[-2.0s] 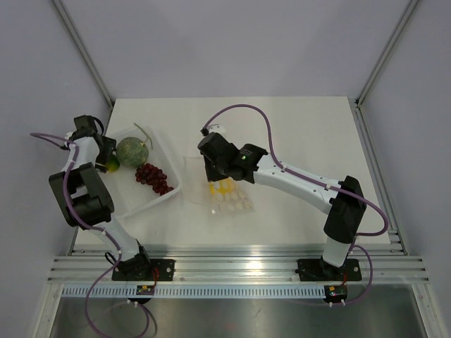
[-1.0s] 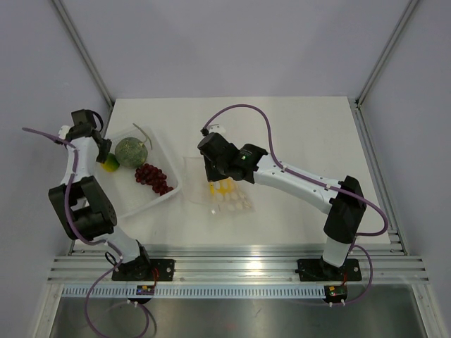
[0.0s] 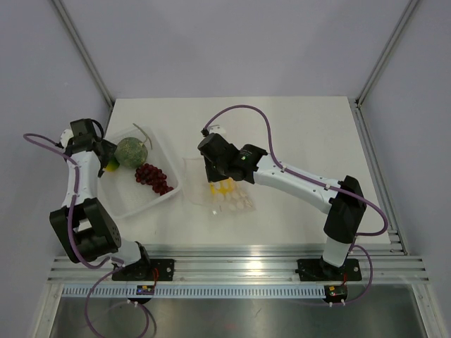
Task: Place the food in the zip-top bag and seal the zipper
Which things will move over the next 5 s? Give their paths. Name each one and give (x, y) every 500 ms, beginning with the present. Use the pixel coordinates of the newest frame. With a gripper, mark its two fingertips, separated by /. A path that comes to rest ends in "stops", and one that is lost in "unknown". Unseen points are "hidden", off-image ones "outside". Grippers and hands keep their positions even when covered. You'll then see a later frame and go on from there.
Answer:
clear dotted zip-top bag: (216, 186) (217, 187) (218, 187) (219, 188) (221, 188) (221, 188) (221, 187) (219, 180) stops
green-yellow mango: (110, 163) (110, 163) (110, 163) (109, 164) (107, 165) hidden hidden hidden (117, 168) (121, 176) (123, 178)
robot's left gripper: (102, 170)/(111, 154) (111, 176)/(111, 155) (112, 176)/(107, 155) (110, 174)/(106, 152) (109, 172)/(106, 153) (111, 168)/(110, 153) (102, 156)/(102, 139) (102, 147)/(108, 130) (127, 159)/(133, 153) (111, 179)/(127, 163) (107, 187)/(127, 173)
robot's right gripper: (210, 175)/(210, 175) (210, 176)/(210, 176) (211, 176)/(211, 176) (211, 177)/(211, 177) (215, 177)/(215, 177) (214, 177)/(214, 177) (214, 178)/(214, 178) (216, 174)/(216, 174) (211, 154)/(211, 154) (214, 166)/(214, 166) (212, 170)/(212, 170)

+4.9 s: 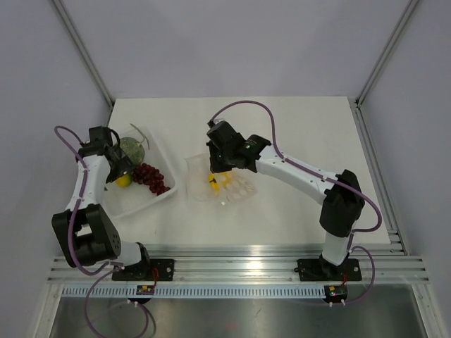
clear dotted zip-top bag: (218, 180) (217, 180) (217, 180) (219, 181) (220, 181) (217, 180) (212, 173) (210, 169) (213, 175) (215, 179) (218, 175)
green-yellow mango: (123, 178) (123, 178) (123, 178) (126, 178) (128, 176) (123, 160) (143, 155) (165, 155) (190, 174) (208, 188) (222, 193)
yellow bell pepper: (220, 180) (220, 180) (220, 181) (221, 181) (222, 181) (221, 180) (216, 174) (215, 170) (218, 178) (217, 182) (219, 178)
robot's left gripper: (106, 188)/(127, 174) (113, 184)/(131, 173) (116, 183)/(130, 175) (120, 181)/(131, 174) (125, 181)/(136, 175) (117, 165)/(129, 158) (139, 161)/(152, 156) (157, 162)/(169, 160) (179, 171)/(194, 168) (176, 165)/(193, 163) (146, 170)/(165, 162)
robot's right gripper: (212, 169)/(212, 169) (209, 170)/(209, 170) (210, 171)/(210, 171) (212, 171)/(212, 171) (213, 171)/(213, 171) (210, 169)/(210, 169) (199, 158)/(199, 158) (198, 159)/(198, 159) (200, 164)/(200, 164) (206, 161)/(206, 161) (223, 166)/(223, 166)

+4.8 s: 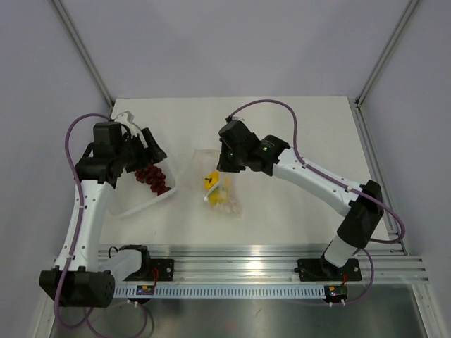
clear dotted zip-top bag: (215, 181) (225, 163) (225, 177) (224, 172) (226, 172) (226, 170) (231, 166) (233, 165) (229, 168) stops
green-yellow mango: (216, 194) (235, 192) (235, 199) (234, 199) (234, 199) (234, 199) (241, 195) (244, 194) (239, 196) stops
yellow bell pepper: (214, 182) (228, 171) (224, 178) (228, 180) (228, 179) (229, 178) (236, 176) (238, 176) (231, 178) stops
robot's left gripper: (147, 161)/(165, 155) (145, 174)/(164, 165) (144, 168)/(163, 159) (179, 165)/(198, 164) (199, 169)/(208, 169) (203, 166)/(203, 166) (211, 160)/(211, 160) (196, 167)/(215, 168) (150, 144)/(166, 141) (138, 139)/(155, 144) (144, 136)/(157, 143)
robot's right gripper: (219, 167)/(219, 167) (236, 156)/(236, 156) (232, 169)/(232, 169) (229, 162)/(229, 162) (229, 163)/(230, 163) (231, 162)/(231, 162) (247, 147)/(247, 147) (240, 164)/(240, 164) (235, 162)/(235, 162) (231, 158)/(231, 158) (229, 157)/(229, 157)

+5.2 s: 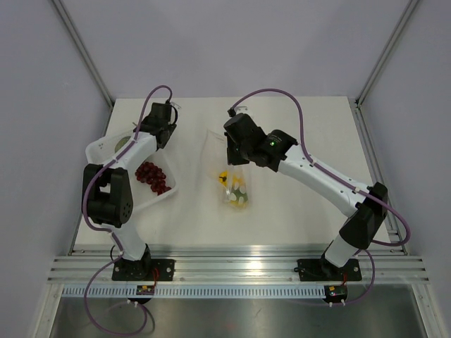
clear dotted zip-top bag: (226, 169) (226, 169) (225, 169) (222, 170) (221, 171) (220, 171) (222, 173) (223, 178) (223, 182) stops
green netted melon with stem: (130, 151) (130, 151) (130, 151) (132, 150) (146, 139) (165, 138) (194, 160) (200, 167) (204, 175) (211, 180) (211, 181)
yellow bell pepper: (230, 180) (229, 181) (229, 181) (228, 182) (227, 182) (227, 182) (227, 183) (227, 186) (228, 189) (233, 189) (234, 189)
robot's left gripper: (143, 133)/(155, 140) (140, 136)/(151, 143) (139, 139)/(146, 143) (141, 141)/(141, 142) (118, 122)/(118, 122) (158, 116)/(158, 116) (189, 143)/(189, 143) (195, 141)/(195, 141) (204, 154)/(204, 154) (196, 160)/(206, 162) (182, 168)/(198, 172)
robot's right gripper: (230, 158)/(230, 158) (229, 158)/(229, 158) (229, 159)/(229, 159) (227, 159)/(227, 159) (226, 161)/(226, 161) (224, 161)/(224, 161) (221, 161)/(221, 161) stops

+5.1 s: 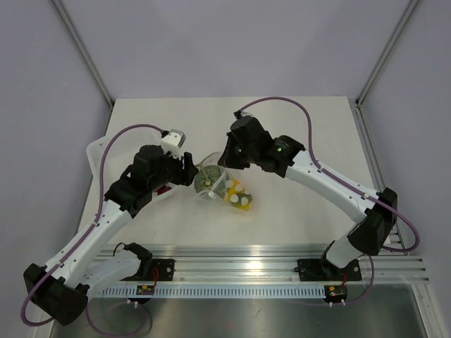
green-yellow mango: (241, 201) (241, 201) (247, 202) (246, 201) (241, 198) (235, 196) (237, 193) (244, 188) (250, 190) (243, 199) (241, 199)
green netted melon with stem: (211, 181) (211, 181) (214, 184) (214, 184) (210, 185) (208, 185) (211, 189) (218, 188) (220, 186) (212, 188) (211, 186)
robot's left gripper: (184, 165)/(198, 169) (189, 159)/(201, 164) (204, 158)/(208, 160) (203, 159)/(209, 162) (208, 165)/(209, 165) (203, 163)/(203, 163) (211, 174)/(211, 174) (215, 170)/(216, 170) (210, 168)/(220, 171) (191, 167)/(204, 172) (186, 192)/(195, 192)

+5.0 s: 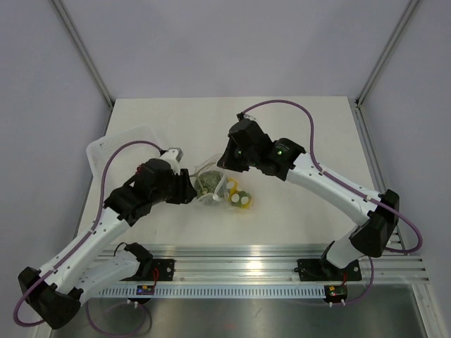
clear dotted zip-top bag: (221, 186) (223, 187) (223, 186) (218, 182) (207, 172) (217, 183) (223, 191) stops
green-yellow mango: (241, 199) (243, 202) (243, 199) (233, 199) (201, 196) (207, 202) (211, 204) (210, 204) (210, 204) (212, 205) (214, 205)
green netted melon with stem: (211, 186) (212, 186) (212, 187) (210, 182) (207, 169) (219, 181) (226, 189) (226, 190) (226, 191) (226, 190) (227, 187)
yellow bell pepper: (230, 187) (233, 190) (232, 188) (222, 187) (194, 181) (207, 181) (216, 181) stops
robot's left gripper: (186, 192)/(196, 192) (185, 190)/(193, 190) (175, 183)/(188, 182) (186, 192)/(191, 192) (193, 141)/(193, 141) (211, 168)/(211, 168) (216, 166)/(216, 166) (217, 168)/(218, 168) (217, 167)/(217, 167) (216, 167)/(216, 167) (214, 166)/(214, 166)
robot's right gripper: (219, 164)/(219, 164) (220, 164)/(220, 164) (221, 165)/(221, 165) (221, 165)/(221, 165) (225, 153)/(225, 153) (238, 179)/(239, 179) (233, 157)/(239, 156) (227, 168)/(232, 166) (228, 173)/(237, 173) (223, 172)/(230, 173) (228, 173)/(228, 173)

